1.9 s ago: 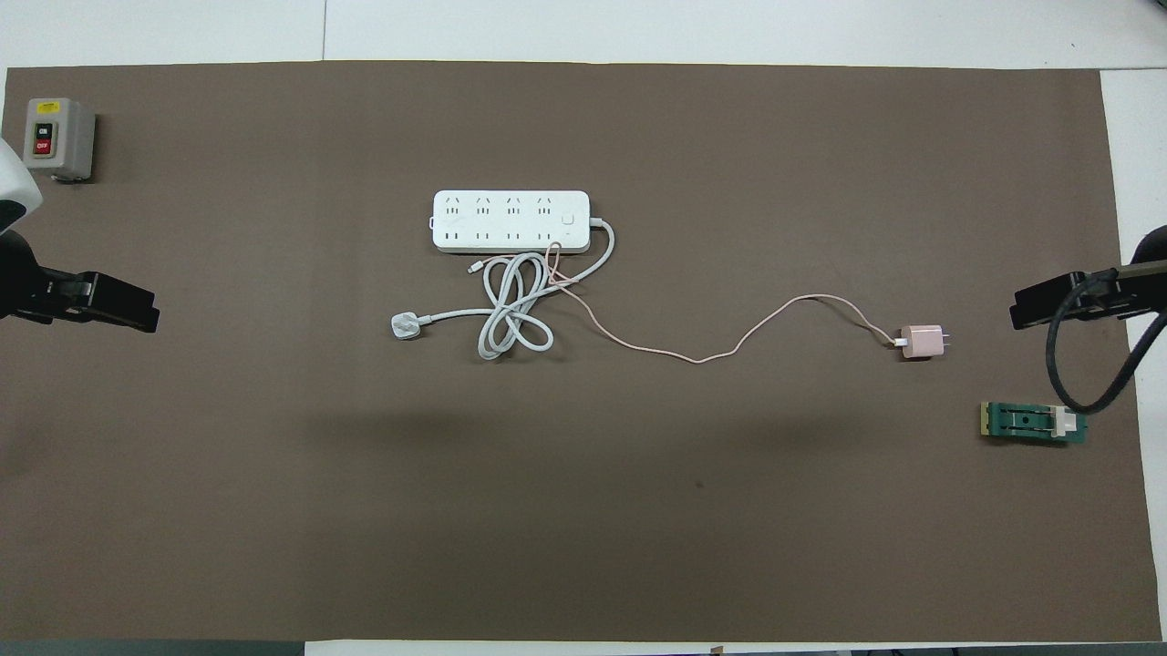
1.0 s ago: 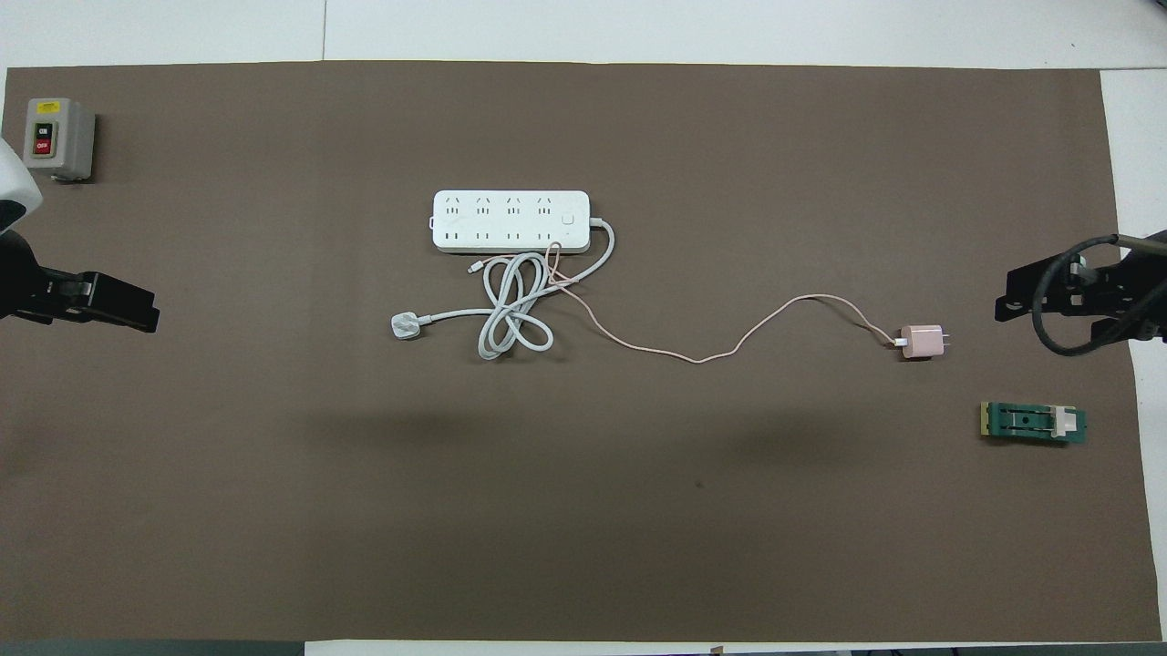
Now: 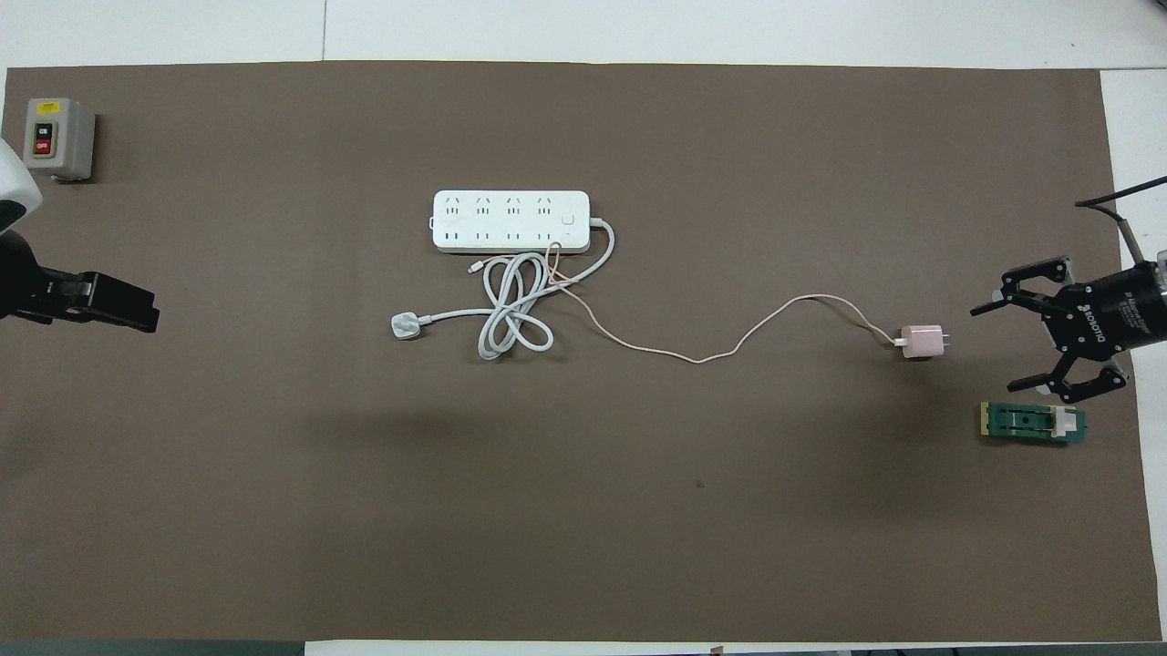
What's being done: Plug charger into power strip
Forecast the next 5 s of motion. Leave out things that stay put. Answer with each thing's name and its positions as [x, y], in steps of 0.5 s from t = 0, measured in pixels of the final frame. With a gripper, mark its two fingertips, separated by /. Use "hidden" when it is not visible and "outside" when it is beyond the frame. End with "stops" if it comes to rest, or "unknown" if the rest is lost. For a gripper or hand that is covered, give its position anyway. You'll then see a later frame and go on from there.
pink charger: [923, 341] [923, 341] [923, 341] [923, 341] [924, 342] [924, 343] [889, 319] [740, 255] [566, 268] [514, 289] [483, 301]
robot's left gripper: [146, 320]/[48, 314] [146, 320]/[48, 314] [165, 324]/[83, 323] [182, 323]/[123, 326] [237, 288]/[202, 303] [271, 290]/[254, 301] [304, 289]/[304, 301] [340, 297]/[353, 306] [410, 329]/[424, 335] [446, 314]/[457, 323] [475, 308]/[483, 318]
robot's right gripper: [1008, 383]/[973, 314] [972, 372]/[956, 305] [932, 379]/[918, 317] [921, 374]/[911, 312] [911, 362]/[905, 328] [901, 357]/[895, 323] [849, 308]/[839, 271] [727, 280]/[718, 238] [566, 294]/[561, 251] [505, 319]/[501, 275] [478, 330]/[475, 285]

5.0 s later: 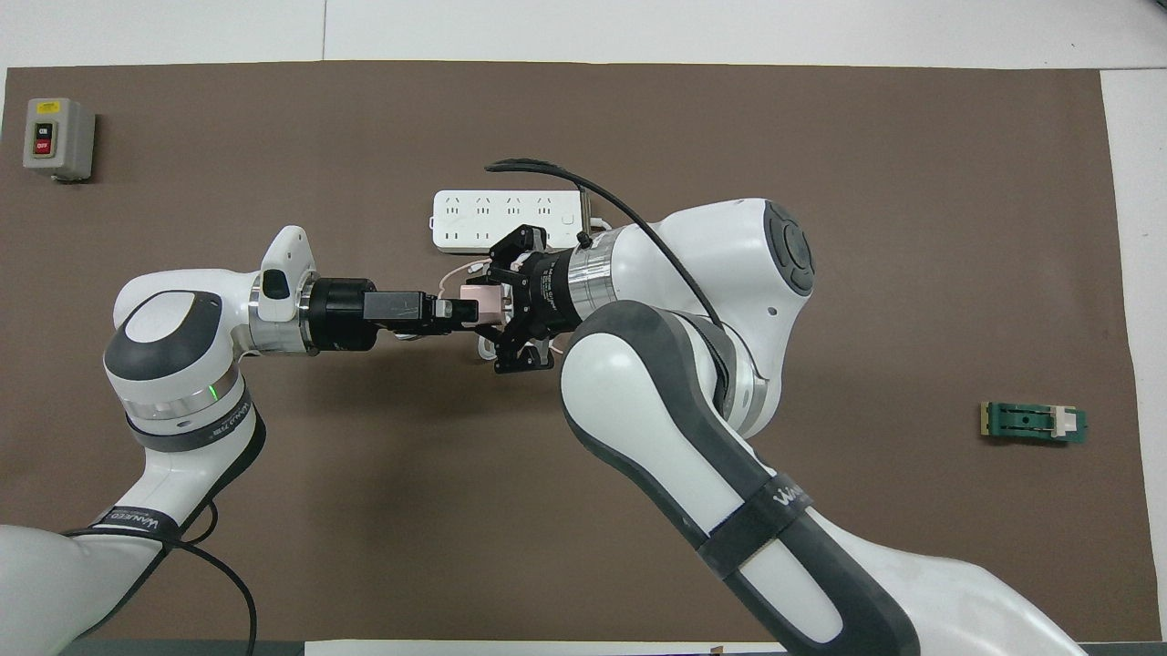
pink charger: [483, 301] [483, 300] [483, 299] [483, 299] [483, 299] [483, 299] [459, 293] [420, 283] [403, 274] [413, 270] [426, 266]
robot's left gripper: [475, 308]/[483, 318] [468, 304]/[477, 315] [473, 303]/[481, 312] [476, 306]/[484, 313] [482, 306]/[485, 310] [482, 306]/[485, 309] [477, 302]/[480, 305] [420, 293]/[419, 292] [394, 285]/[386, 276] [427, 286]/[414, 269] [405, 263]/[395, 242]
robot's right gripper: [477, 330]/[475, 285] [478, 327]/[476, 283] [478, 326]/[476, 282] [479, 326]/[477, 281] [478, 325]/[476, 280] [479, 324]/[477, 279] [506, 317]/[504, 235] [634, 251]/[632, 167] [768, 250]/[741, 166] [898, 274]/[832, 221] [1002, 269]/[911, 261]

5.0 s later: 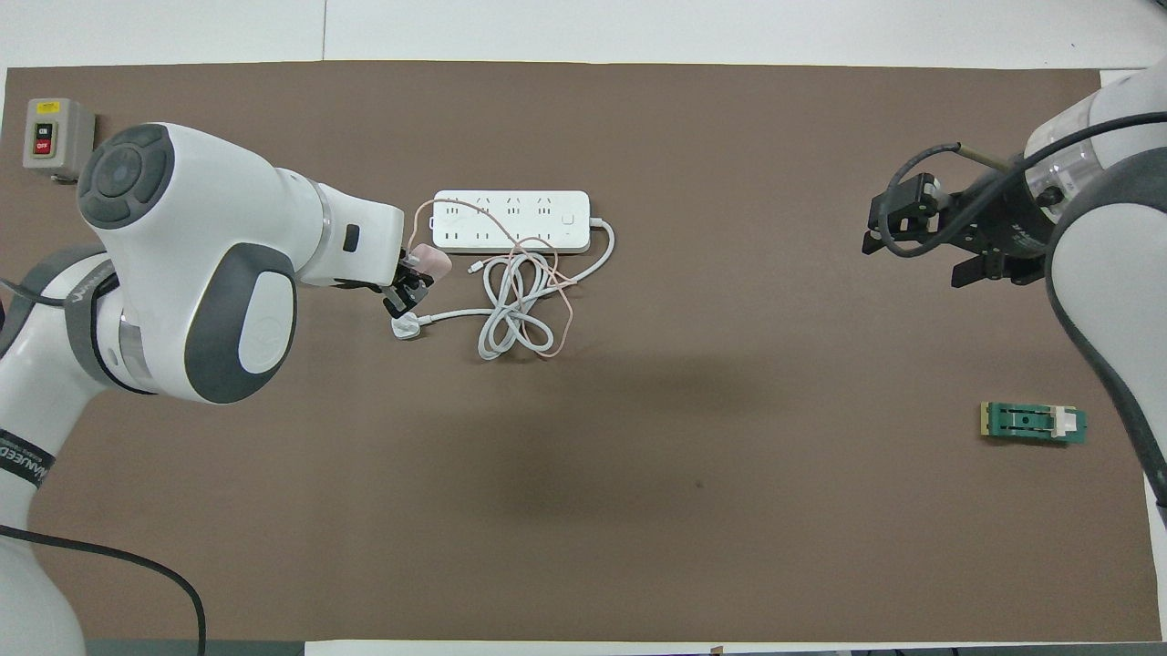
pink charger: [427, 266] [423, 216] [429, 213] [431, 214] [432, 216] [438, 220] [443, 223] [446, 224] [447, 224] [447, 225] hidden
robot's left gripper: [403, 261]/[393, 240] [412, 222]/[408, 200] [417, 222]/[416, 200] [418, 224]/[418, 203] [423, 227]/[423, 206] [427, 228]/[427, 207] [431, 231]/[431, 211] [437, 234]/[438, 213] [437, 234]/[438, 213] [434, 234]/[434, 213] [433, 244]/[432, 223]
robot's right gripper: [1007, 270]/[914, 263] [1068, 291]/[967, 297] [1078, 304]/[976, 308] [1071, 305]/[971, 308] [1070, 305]/[969, 308] [1056, 306]/[958, 309] stops

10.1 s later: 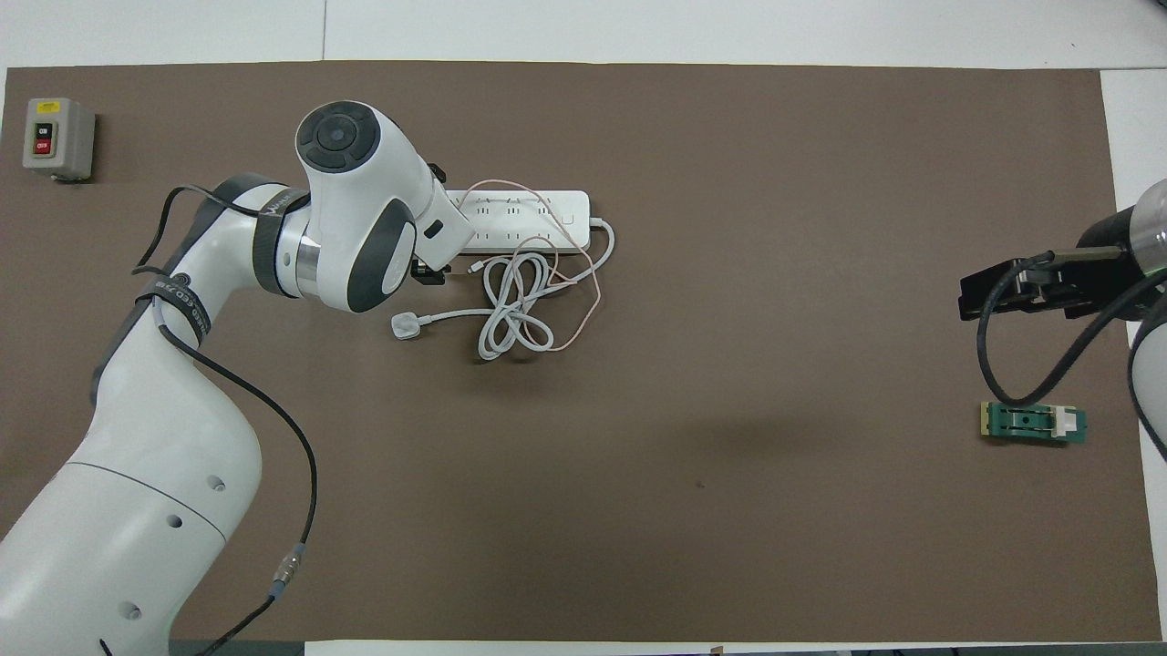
robot's left gripper: [443, 266]/[443, 211] [426, 250]/[424, 185] [366, 257]/[342, 184] [230, 294]/[176, 222] [185, 279]/[91, 260] [138, 317]/[36, 320] [118, 326]/[13, 334] [105, 328]/outside [112, 322]/[10, 336] stops

